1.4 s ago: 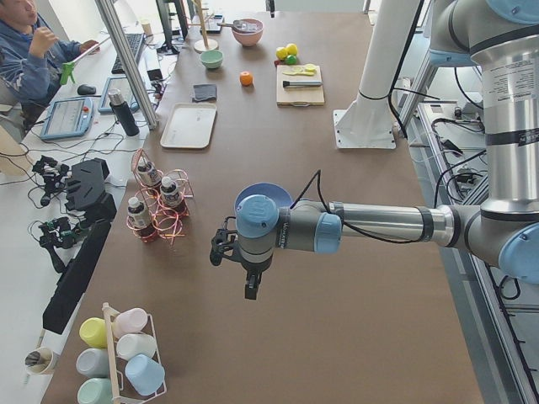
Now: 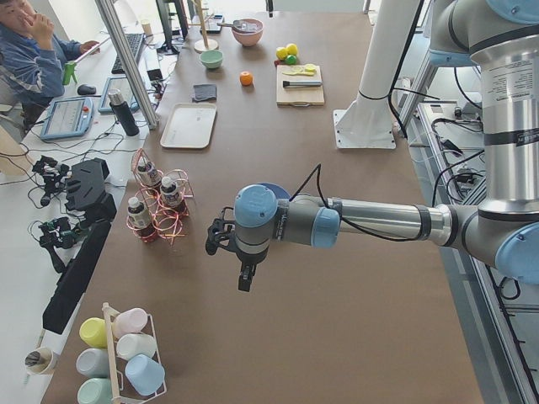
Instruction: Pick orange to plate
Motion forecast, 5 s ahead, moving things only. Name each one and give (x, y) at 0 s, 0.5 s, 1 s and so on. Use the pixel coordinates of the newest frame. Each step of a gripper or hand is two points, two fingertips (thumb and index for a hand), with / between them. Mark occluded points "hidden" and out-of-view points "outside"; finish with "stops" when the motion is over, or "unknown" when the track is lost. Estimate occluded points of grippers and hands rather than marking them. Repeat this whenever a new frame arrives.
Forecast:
blue plate: (264, 207) (264, 207) (264, 207) (264, 207) (264, 207) (264, 207) (264, 207) (259, 186) (253, 157) (254, 128) (257, 122)
left gripper: (243, 290)/(244, 285) (234, 280)/(235, 275) (225, 270)/(227, 265) (216, 259)/(218, 254) (241, 250)/(243, 245) (249, 245)/(250, 240) (255, 241)/(255, 236) (251, 216)/(252, 211) (244, 183)/(245, 179) (249, 152)/(249, 147) (247, 147)/(247, 143)
right gripper: (271, 17)/(269, 13) (267, 15)/(266, 11) (263, 13)/(262, 10) (259, 12)/(259, 9) (256, 29)/(256, 26) (256, 35)/(256, 31) (255, 39)/(255, 36) (255, 40)/(255, 37) (255, 40)/(255, 37) (255, 42)/(255, 38) (252, 45)/(252, 41)
hand on the left: (35, 20)/(21, 13) (33, 20)/(23, 12) (31, 20)/(25, 12) (29, 20)/(27, 12) (29, 22)/(28, 16) (26, 24)/(23, 15) (23, 26)/(17, 14) (16, 29)/(10, 22) (7, 33)/(3, 34) (14, 27)/(13, 21) (20, 25)/(20, 17)

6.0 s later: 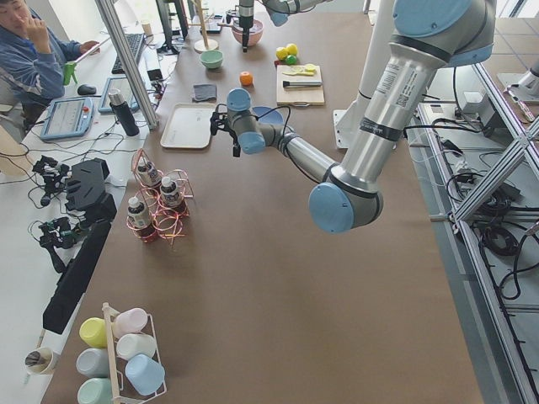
orange: (246, 78) (246, 78) (246, 78) (246, 78) (246, 83) (247, 94) (250, 104) (253, 112) (257, 120) stops
left gripper: (236, 157)/(237, 152) (219, 197)/(220, 193) (218, 204)/(220, 200) (219, 208)/(220, 204) (219, 211)/(221, 207) (220, 212)/(221, 208) (222, 214)/(223, 210) (224, 218)/(224, 214) (225, 222)/(226, 217) (227, 261)/(228, 256) (228, 289)/(230, 284)
right gripper: (245, 52)/(245, 48) (243, 65)/(243, 60) (243, 73)/(244, 67) (245, 80)/(245, 74) (245, 88)/(247, 82) (245, 99)/(248, 93) (247, 108)/(251, 102) (249, 115)/(254, 109) (252, 122)/(258, 116) (245, 102)/(250, 95) (243, 77)/(246, 70)
hand on the left: (29, 24)/(29, 18) (23, 24)/(19, 15) (24, 24)/(19, 15) (25, 24)/(21, 15) (26, 24)/(23, 16) (27, 24)/(26, 16) (27, 23)/(25, 16) (26, 23)/(22, 13) stops

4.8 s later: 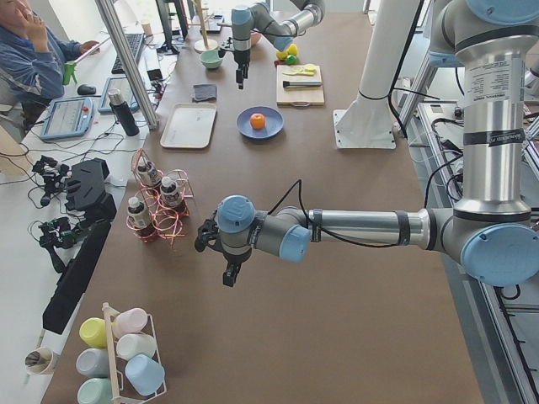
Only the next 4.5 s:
left gripper: (227, 285)/(229, 280) (229, 294)/(231, 287) (230, 302)/(233, 295) (230, 304)/(234, 297) (229, 302)/(233, 295) (230, 303)/(233, 295) (231, 304)/(234, 296) stops
right gripper: (240, 89)/(244, 82) (245, 63)/(248, 57) (250, 37)/(251, 32) (258, 22)/(258, 18) (269, 16)/(268, 11) (271, 15)/(269, 11) stops
hand on the left: (24, 22)/(18, 10) (26, 21)/(21, 11) (28, 20)/(25, 13) (28, 20)/(25, 13) (26, 20)/(22, 11) (25, 20)/(20, 11) (24, 21)/(18, 12) (23, 21)/(17, 13) (26, 23)/(22, 17) (29, 24)/(26, 19)

